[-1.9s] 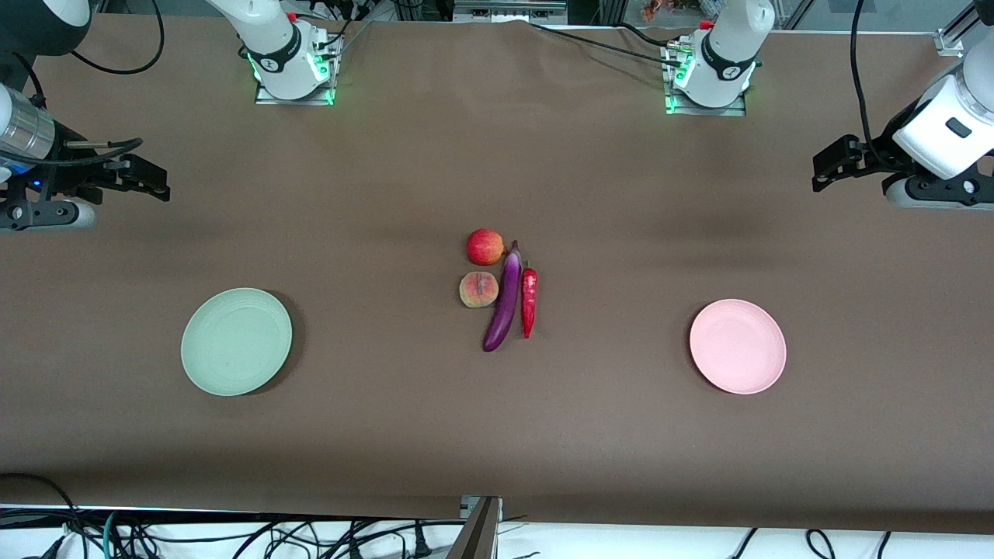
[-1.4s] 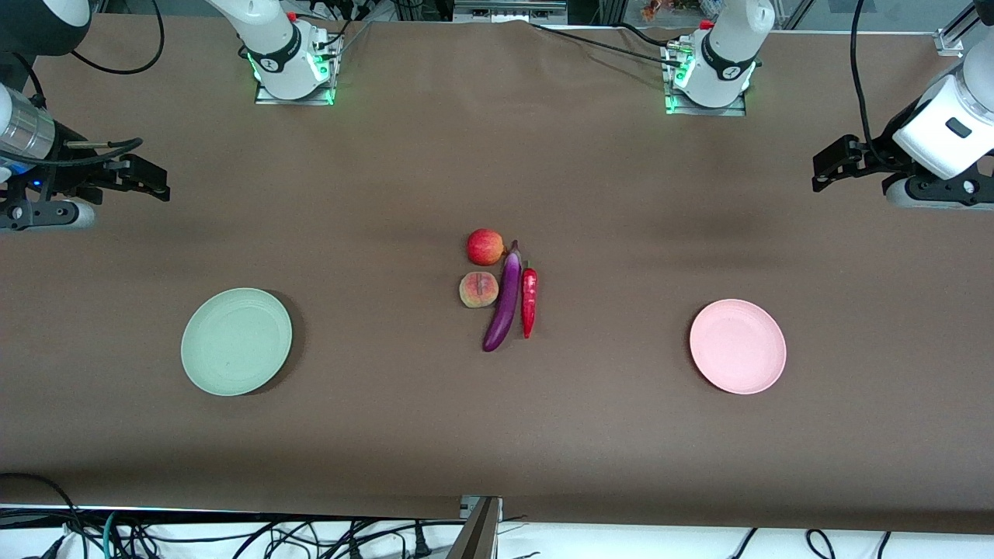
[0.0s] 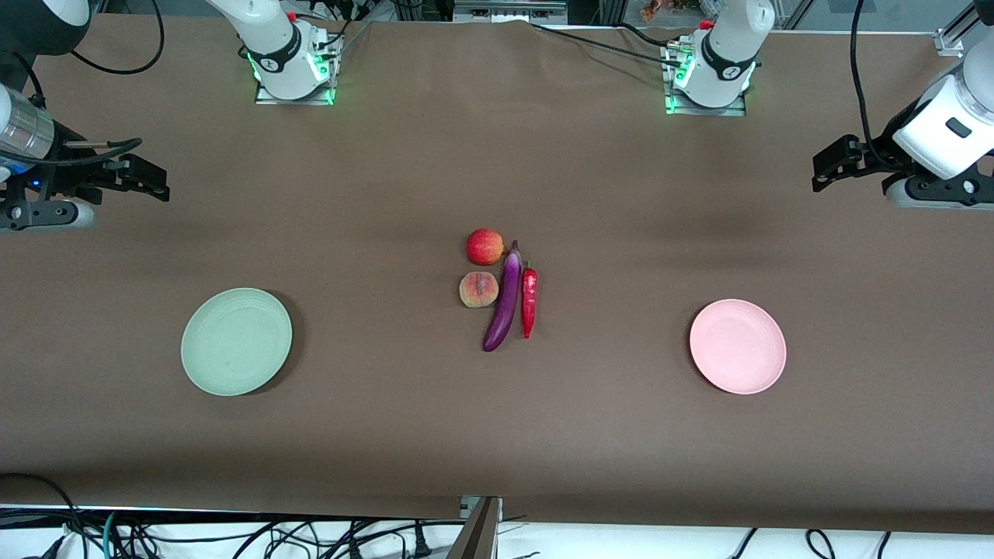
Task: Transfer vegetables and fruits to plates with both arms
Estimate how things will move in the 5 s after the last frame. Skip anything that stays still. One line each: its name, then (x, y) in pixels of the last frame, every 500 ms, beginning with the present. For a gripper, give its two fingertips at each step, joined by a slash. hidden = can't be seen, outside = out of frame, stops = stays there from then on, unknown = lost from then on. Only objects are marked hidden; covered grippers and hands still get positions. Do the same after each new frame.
robot's left gripper: (815, 185)/(880, 188) (815, 185)/(880, 188) (815, 185)/(880, 188) (818, 186)/(882, 188) (820, 186)/(883, 188) (810, 190)/(873, 193) (784, 208)/(841, 211) (781, 206)/(838, 209) (703, 234)/(752, 231) (582, 283)/(622, 271) (534, 285)/(571, 272)
robot's right gripper: (102, 199)/(164, 196) (102, 199)/(164, 196) (102, 199)/(164, 196) (102, 199)/(164, 196) (102, 199)/(164, 196) (103, 200)/(164, 197) (109, 206)/(170, 203) (143, 223)/(198, 219) (196, 243)/(245, 236) (256, 263)/(303, 256) (278, 263)/(324, 255)

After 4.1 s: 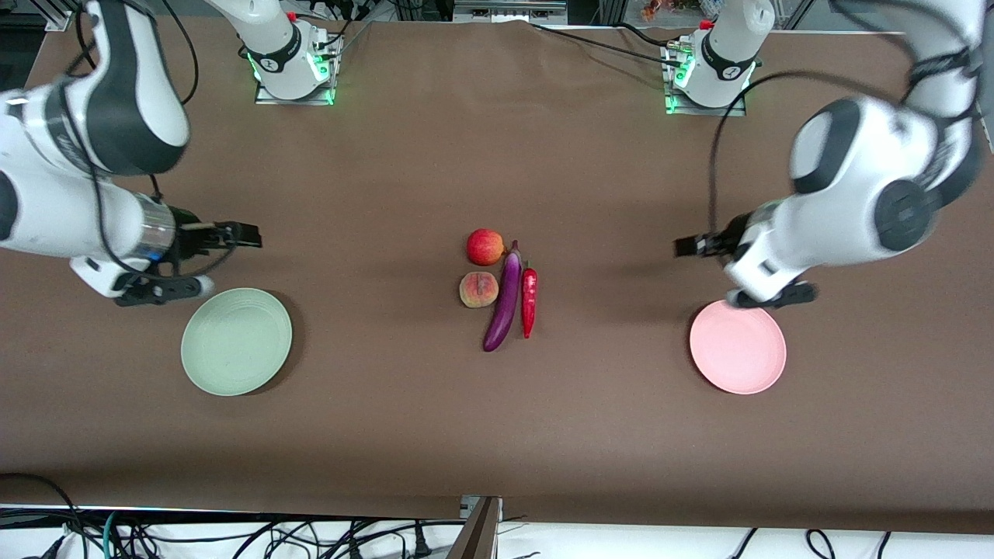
red chili pepper: (528, 301) (528, 301) (528, 301) (528, 301) (528, 301) (528, 301) (528, 301) (531, 301) (537, 301) (628, 334) (693, 354)
robot's left gripper: (677, 250)/(724, 245) (571, 281)/(611, 269) (528, 284)/(564, 271) (511, 285)/(545, 274) (508, 284)/(539, 274) (507, 286)/(537, 277) (512, 295)/(546, 284) (516, 290)/(537, 285) (523, 291)/(534, 289) (578, 320)/(590, 318) (704, 340)/(716, 341)
robot's right gripper: (208, 250)/(257, 243) (260, 263)/(307, 256) (280, 263)/(326, 255) (318, 263)/(364, 258) (351, 260)/(395, 256) (374, 259)/(418, 257) (398, 257)/(442, 257) (427, 252)/(470, 254) (444, 249)/(486, 251) (455, 244)/(496, 247) (460, 244)/(500, 247)

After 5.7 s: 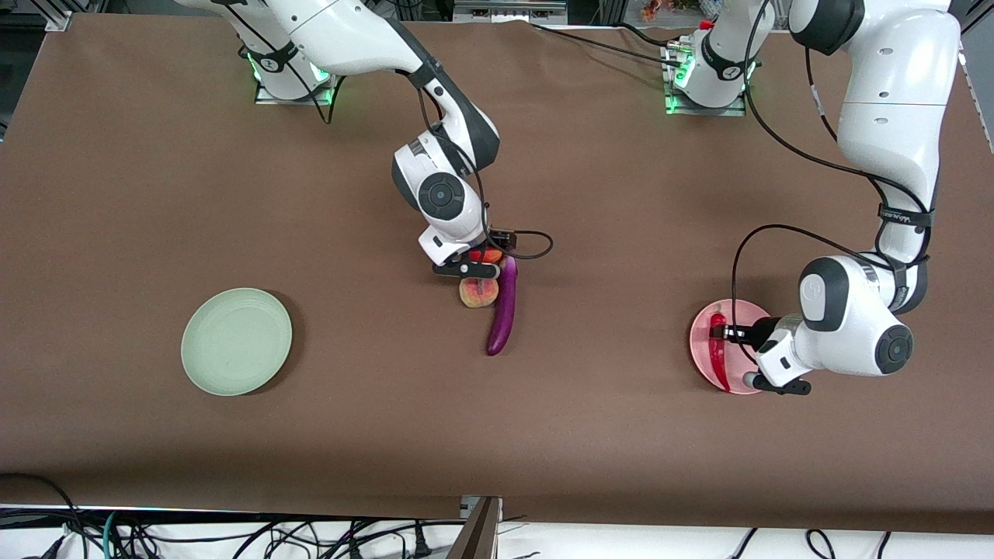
red pomegranate: (486, 252) (440, 264) (393, 277) (326, 299) (258, 322) (213, 338) (213, 340) hidden hidden (208, 340) (208, 340)
purple eggplant: (503, 303) (503, 303) (503, 303) (503, 303) (503, 303) (503, 303) (502, 304) (503, 305) (504, 306) (516, 309) (613, 324)
robot's left gripper: (711, 332)/(725, 334) (700, 329)/(734, 335) (664, 327)/(697, 325) (566, 310)/(603, 301) (494, 298)/(529, 282) (487, 300)/(520, 285) (496, 298)/(507, 293) (491, 301)/(508, 296) (493, 305)/(514, 302) (499, 309)/(513, 308) (555, 331)/(568, 328)
robot's right gripper: (466, 244)/(503, 247) (467, 249)/(500, 252) (379, 270)/(417, 270) (249, 311)/(287, 303) (196, 336)/(232, 324) (192, 342)/(228, 330) (185, 345)/(227, 331) (222, 346)/(265, 333) (292, 331)/(336, 326) (353, 311)/(395, 311) (401, 303)/(441, 302)

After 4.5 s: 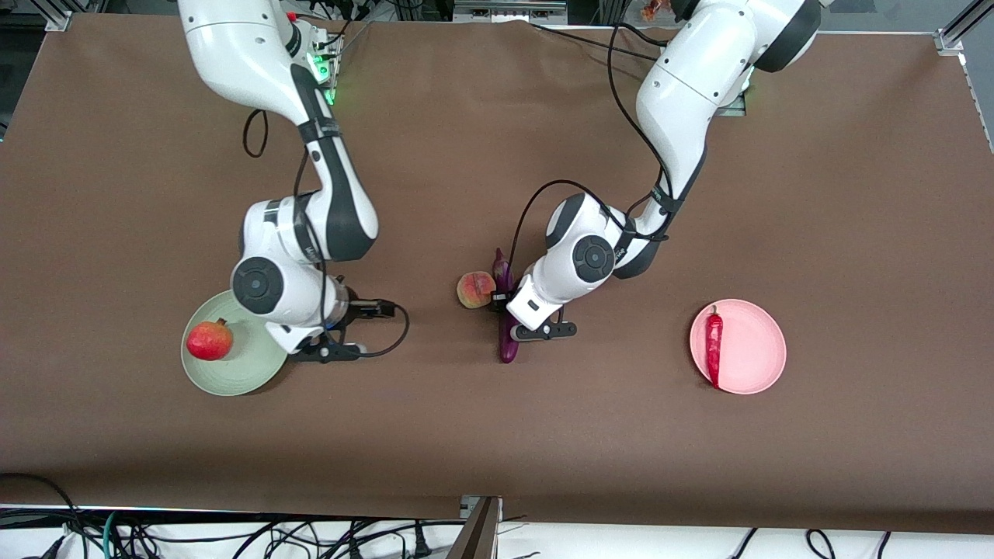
pink-yellow peach: (477, 289) (477, 289) (477, 289) (477, 289) (477, 289) (441, 294) (345, 304) (263, 323) (240, 339) (255, 343) (258, 348)
purple eggplant: (506, 307) (604, 322) (701, 337) (725, 338) (733, 336) (739, 336) stops
robot's left gripper: (498, 307)/(512, 307) (547, 330)/(561, 328) (678, 342)/(691, 341) (725, 332)/(737, 333) (721, 330)/(733, 331) (732, 335)/(743, 336) (731, 335)/(745, 338) (731, 337)/(758, 342) (749, 343)/(781, 353) (785, 249)/(845, 258) (779, 190)/(842, 190)
robot's right gripper: (345, 314)/(388, 313) (396, 303)/(436, 303) (439, 295)/(478, 293) (456, 295)/(495, 293) (458, 300)/(496, 298) (444, 310)/(473, 309) (326, 327)/(359, 319) (219, 347)/(250, 335) (233, 361)/(264, 348) (238, 363)/(269, 351) (236, 367)/(273, 352)

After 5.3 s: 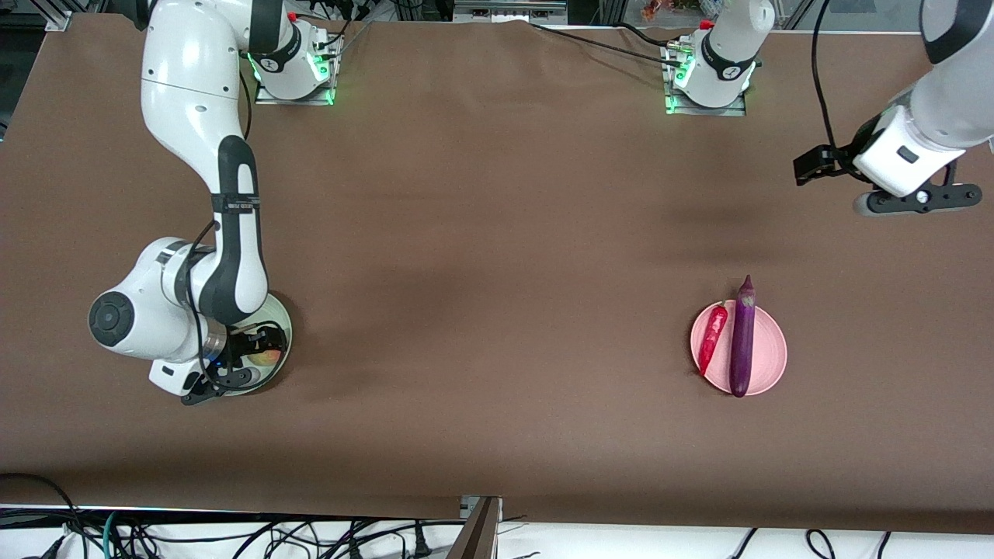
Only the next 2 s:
robot's left gripper: (800, 179)/(859, 175) (826, 193)/(887, 187) (841, 197)/(902, 192) (838, 191)/(902, 195) (839, 185)/(903, 190)
robot's right gripper: (241, 363)/(282, 347) (245, 355)/(285, 339) (226, 334)/(269, 321) (186, 239)/(239, 229) (99, 190)/(162, 185)

